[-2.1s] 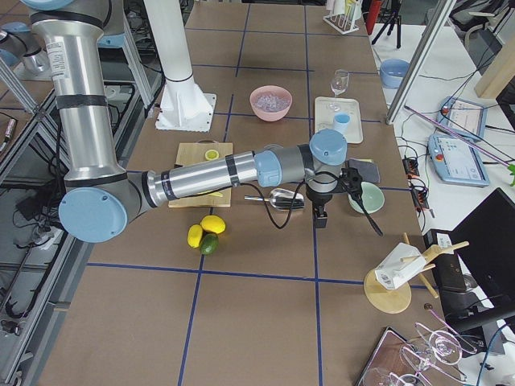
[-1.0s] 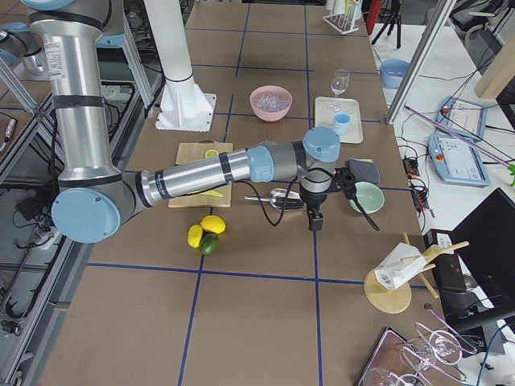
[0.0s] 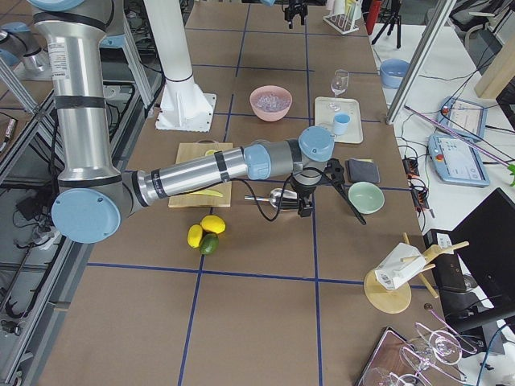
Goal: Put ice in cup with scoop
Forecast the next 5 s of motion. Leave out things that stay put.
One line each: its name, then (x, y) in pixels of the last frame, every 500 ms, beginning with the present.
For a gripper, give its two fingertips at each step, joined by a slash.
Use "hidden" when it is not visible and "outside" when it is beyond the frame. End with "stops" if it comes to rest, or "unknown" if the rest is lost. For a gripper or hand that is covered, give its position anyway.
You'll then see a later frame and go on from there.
metal scoop: (282, 199) (282, 199) (282, 199) (282, 199) (282, 199) (285, 179) (289, 152) (288, 126) (282, 108) (277, 102) (272, 97)
robot's left gripper: (301, 30)/(290, 33) (290, 67)/(275, 65) (283, 84)/(267, 83) (283, 85)/(266, 84) (283, 85)/(266, 84) (283, 85)/(266, 85) (283, 88)/(267, 88) (285, 94)/(268, 93) stops
robot's right gripper: (293, 186)/(299, 211) (273, 176)/(277, 199) (260, 184)/(261, 205) (254, 186)/(253, 205) (252, 195)/(251, 212) (250, 199)/(251, 204) (257, 168)/(258, 173) (263, 135)/(265, 138) (260, 118)/(264, 121) (259, 110)/(263, 112) (261, 101)/(265, 102)

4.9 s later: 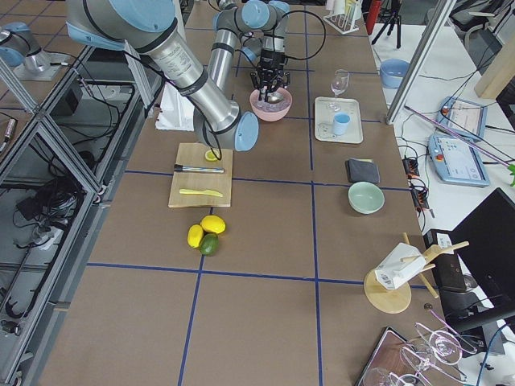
robot's right gripper: (261, 102)/(265, 103) (258, 98)/(263, 99) (254, 100)/(259, 101) (255, 104)/(259, 105) (255, 109)/(259, 110) (253, 114)/(257, 116) (253, 117)/(256, 119) stops

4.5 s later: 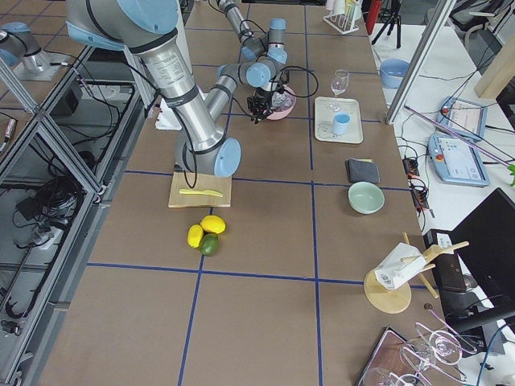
metal scoop: (275, 104) (273, 102) (272, 101) (269, 98) (272, 96) (279, 94) (292, 97) (317, 108) (327, 113) stops
robot's left gripper: (282, 93)/(266, 92) (282, 92)/(266, 91) (283, 91)/(266, 90) (283, 91)/(267, 90) (284, 90)/(267, 88) (285, 88)/(268, 87) (288, 85)/(271, 84) stops
robot's right gripper: (252, 121)/(256, 123) (252, 118)/(255, 121) (249, 116)/(252, 119) (247, 112)/(250, 114) (247, 108)/(250, 110) (253, 104)/(255, 107) (274, 113)/(277, 116) (294, 122)/(296, 125) (303, 123)/(306, 126) (307, 122)/(309, 124) (307, 120)/(310, 123)

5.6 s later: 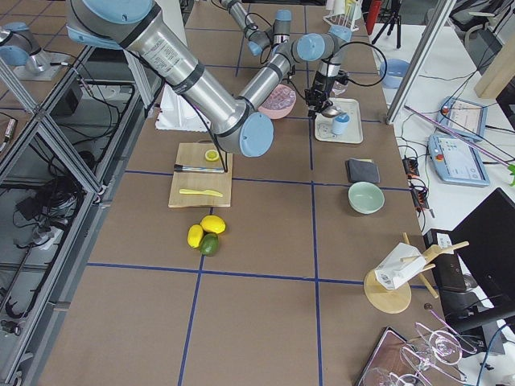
metal scoop: (329, 111) (327, 115) (325, 120) (318, 133) (305, 156) (292, 179) (281, 190) (278, 193) stops
robot's left gripper: (288, 85)/(271, 84) (288, 85)/(271, 84) (288, 85)/(272, 84) (294, 80)/(277, 79) (300, 72)/(284, 72) (303, 65)/(288, 65) (306, 60)/(291, 61) (307, 59)/(292, 60) (313, 50)/(299, 52) (311, 25)/(301, 31) (305, 4)/(299, 12)
robot's right gripper: (309, 117)/(313, 119) (310, 116)/(314, 118) (310, 121)/(314, 123) (291, 146)/(294, 148) (278, 167)/(280, 170) (261, 178)/(261, 182) (249, 190)/(249, 194) (246, 192)/(245, 196) (250, 184)/(247, 198) (268, 201)/(266, 222) (284, 230)/(286, 255)

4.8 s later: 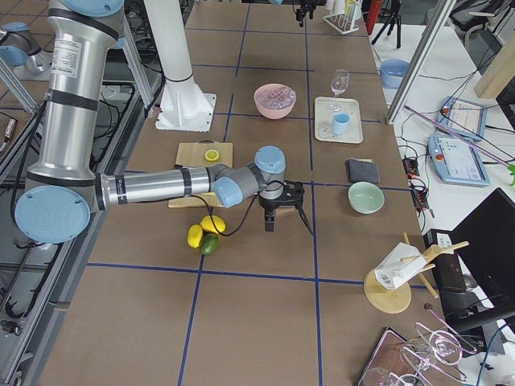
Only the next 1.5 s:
robot's left gripper: (308, 11)/(302, 19) (298, 1)/(294, 7) (292, 1)/(289, 6) outside/(289, 4)
robot's right gripper: (281, 220)/(281, 244) (284, 239)/(285, 266) stops

